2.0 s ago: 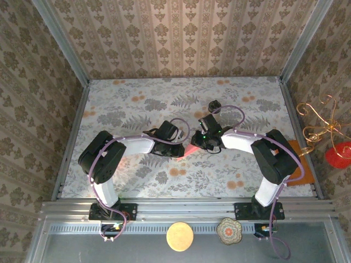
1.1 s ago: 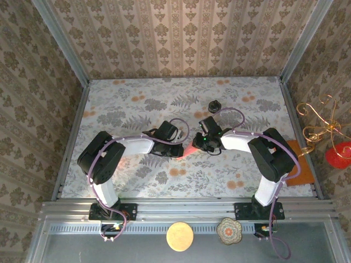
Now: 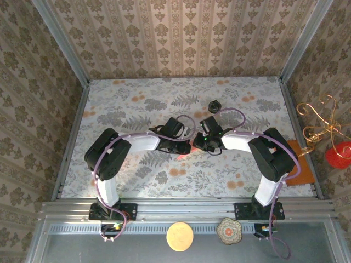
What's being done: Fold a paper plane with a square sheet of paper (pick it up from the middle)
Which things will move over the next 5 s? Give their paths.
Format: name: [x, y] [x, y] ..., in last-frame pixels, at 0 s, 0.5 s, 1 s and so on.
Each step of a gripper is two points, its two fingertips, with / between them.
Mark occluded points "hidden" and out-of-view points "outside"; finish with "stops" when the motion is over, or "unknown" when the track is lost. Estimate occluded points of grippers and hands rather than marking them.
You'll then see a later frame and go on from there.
robot's left gripper: [189, 151]/[190, 151] [189, 153]/[189, 153] [186, 156]/[186, 156] [180, 160]/[180, 160] [174, 158]/[175, 158] [183, 154]/[183, 154] [183, 155]/[183, 155] [183, 155]/[183, 155] [183, 155]/[183, 155] [183, 155]/[183, 155] [186, 153]/[186, 153]
robot's right gripper: [196, 144]/[198, 145] [197, 144]/[198, 145] [196, 144]/[198, 145] [196, 145]/[198, 145] [194, 145]/[196, 146] [191, 149]/[192, 149] [191, 148]/[193, 149] [196, 144]/[199, 145] [201, 142]/[211, 144] [202, 143]/[210, 144] [205, 144]/[210, 145]

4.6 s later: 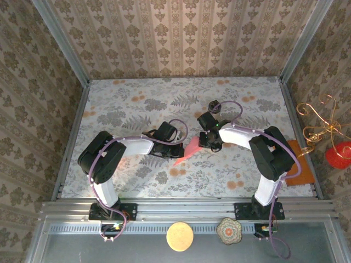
robot's left gripper: [183, 155]/[183, 155] [187, 151]/[188, 151] [190, 154]/[191, 154] [190, 154]/[191, 154] [190, 154]/[191, 154] [191, 153]/[191, 153] [190, 154]/[191, 154] [190, 154]/[190, 154] [186, 158]/[187, 158] [173, 158]/[175, 158] [143, 139]/[155, 136]
robot's right gripper: [203, 143]/[210, 144] [205, 144]/[210, 145] [205, 144]/[210, 145] [203, 140]/[207, 141] [194, 146]/[195, 146] [201, 144]/[202, 145] [218, 138]/[219, 139] [203, 146]/[203, 147] [201, 143]/[201, 144] [201, 143]/[203, 144] [195, 139]/[207, 142]

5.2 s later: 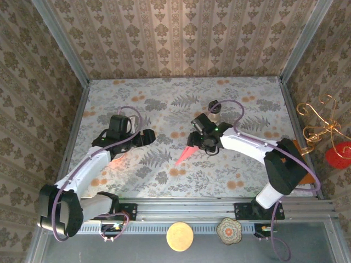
pink folded paper plane: [190, 150] [190, 150] [190, 150] [190, 149] [185, 149] [178, 150] [177, 149] [177, 149] stops
robot's left gripper: [139, 139]/[153, 136] [140, 141]/[155, 138] [147, 140]/[163, 139] [148, 140]/[164, 138] [143, 140]/[158, 135] [146, 141]/[159, 136] [159, 151]/[168, 148] [168, 147]/[171, 146] [164, 142]/[165, 142] [161, 146]/[164, 145] [167, 147]/[172, 145]
robot's right gripper: [193, 142]/[206, 145] [192, 144]/[203, 148] [198, 149]/[205, 152] [198, 148]/[200, 149] [188, 140]/[188, 140] [178, 145]/[178, 145] [184, 147]/[185, 147] stops

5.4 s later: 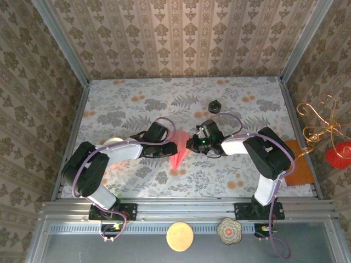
pink folded paper plane: [177, 146] [178, 147] [178, 147] [177, 146] [177, 144] [173, 119] [174, 116] stops
robot's left gripper: [170, 152]/[176, 151] [175, 153]/[182, 152] [177, 154]/[182, 154] [177, 155]/[181, 155] [177, 152]/[178, 152] [171, 126]/[172, 126] [173, 120]/[175, 120] [170, 123]/[176, 123] [170, 123]/[176, 123] [165, 115]/[175, 115] [127, 116]/[147, 113]
robot's right gripper: [186, 146]/[187, 146] [186, 146]/[187, 146] [186, 146]/[187, 146] [186, 145]/[188, 147] [194, 139]/[202, 143] [206, 135]/[216, 139] [210, 136]/[220, 141] [211, 137]/[221, 141] [211, 137]/[221, 141] [216, 133]/[228, 137] [231, 124]/[251, 128]

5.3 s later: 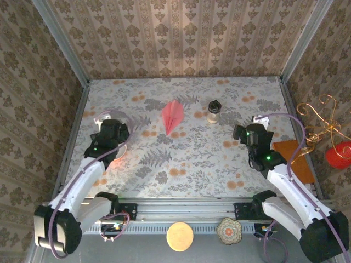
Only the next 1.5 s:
robot's left gripper: [100, 134]/[121, 127] [92, 138]/[112, 132] [100, 132]/[119, 129] [106, 125]/[125, 125]
robot's right gripper: [242, 125]/[264, 130] [246, 130]/[267, 134] [243, 124]/[263, 126] [238, 122]/[257, 124]

